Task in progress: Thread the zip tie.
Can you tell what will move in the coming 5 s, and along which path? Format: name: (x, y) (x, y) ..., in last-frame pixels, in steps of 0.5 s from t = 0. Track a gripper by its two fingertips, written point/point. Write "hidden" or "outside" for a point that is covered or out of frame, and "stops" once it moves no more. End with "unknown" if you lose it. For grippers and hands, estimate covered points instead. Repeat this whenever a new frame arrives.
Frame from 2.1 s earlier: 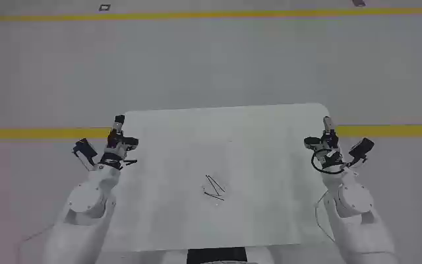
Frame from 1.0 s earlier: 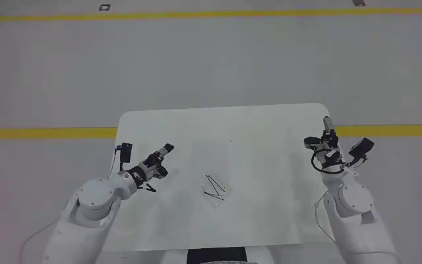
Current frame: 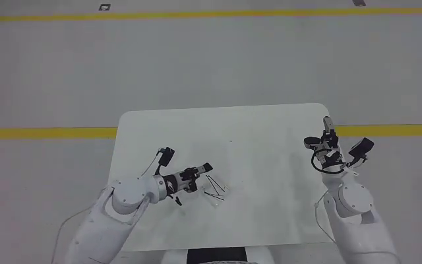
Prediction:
black zip tie: (214, 196) (214, 196) (214, 196) (214, 196) (214, 196) (214, 196) (214, 196) (213, 196) (209, 195) (207, 192) (206, 191)
robot's left gripper: (194, 183)/(211, 165) (196, 187)/(217, 174) (199, 187)/(224, 180) (202, 187)/(228, 182) (202, 186)/(230, 183) (200, 182)/(228, 180) (205, 183)/(235, 184) (209, 185)/(238, 186) (205, 183)/(234, 184) (202, 179)/(232, 182) (201, 180)/(228, 184)

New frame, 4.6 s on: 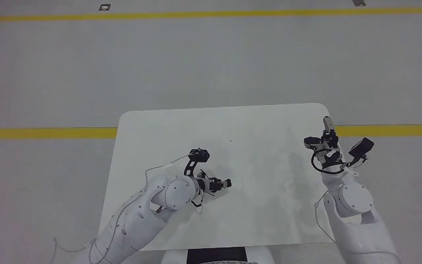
robot's left gripper: (203, 179)/(232, 183) (203, 180)/(226, 183) (205, 182)/(218, 184) (205, 183)/(217, 185) (207, 184)/(213, 185) (205, 184)/(213, 185) (206, 185)/(210, 185) (205, 185)/(211, 186) (208, 185)/(209, 186) (204, 183)/(215, 185) (207, 183)/(213, 184)

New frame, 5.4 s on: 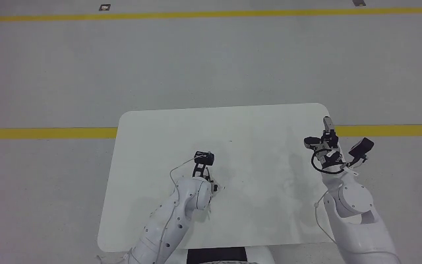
black zip tie: (210, 180) (210, 180) (210, 180) (210, 180) (208, 180) (204, 180) (202, 180) (201, 181) (186, 184) stops
robot's left gripper: (209, 183)/(212, 184) (207, 183)/(213, 184) (207, 182)/(214, 184) (211, 183)/(211, 183) (209, 187)/(210, 187) (205, 186)/(205, 186) (205, 185)/(205, 185) (207, 186)/(207, 186) (192, 189)/(192, 189) stops

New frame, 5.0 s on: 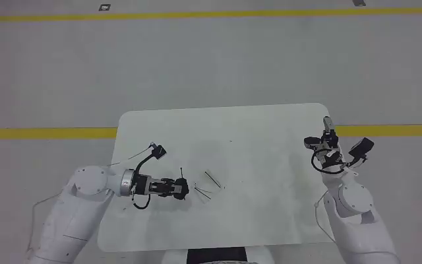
robot's right gripper: (329, 115)/(310, 137) (329, 115)/(310, 137) (329, 115)/(310, 137) (329, 115)/(310, 137) (304, 129)/(294, 150) (298, 130)/(288, 151) (283, 126)/(275, 146) (279, 122)/(269, 143) (261, 121)/(253, 142) (258, 123)/(249, 143) (243, 127)/(236, 146)

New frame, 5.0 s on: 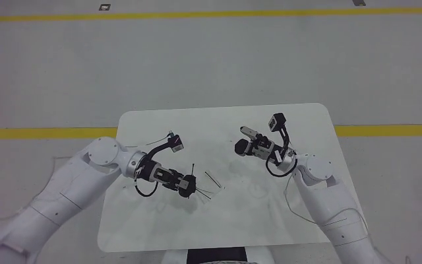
robot's right gripper: (243, 127)/(236, 146) (243, 127)/(236, 146) (242, 127)/(235, 146) (215, 144)/(215, 160) (211, 148)/(211, 162) (213, 144)/(209, 161) (206, 148)/(203, 164) (203, 150)/(201, 165) (198, 155)/(197, 162) (195, 161)/(196, 167) (192, 162)/(193, 166)

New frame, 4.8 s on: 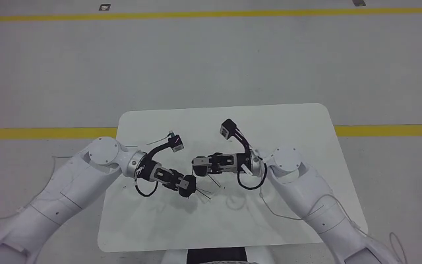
black zip tie: (191, 181) (191, 181) (191, 181) (192, 180) (195, 172) (198, 155) (201, 138) (205, 133) (204, 131) (199, 134) (198, 136)
robot's left gripper: (196, 189)/(196, 189) (196, 189)/(196, 189) (196, 189)/(196, 189) (196, 189)/(196, 189) (193, 179)/(192, 178) (189, 171)/(186, 171) (193, 165)/(190, 164) (186, 149)/(175, 142) (186, 148)/(172, 139) (194, 145)/(181, 133) (193, 142)/(180, 129)
robot's right gripper: (193, 162)/(194, 167) (192, 164)/(192, 166) (192, 165)/(192, 165) (192, 163)/(192, 163) (198, 151)/(198, 152) (204, 137)/(204, 137) (209, 126)/(209, 126) (219, 117)/(218, 118) (218, 119)/(218, 119) (212, 123)/(212, 123) (208, 127)/(208, 127)

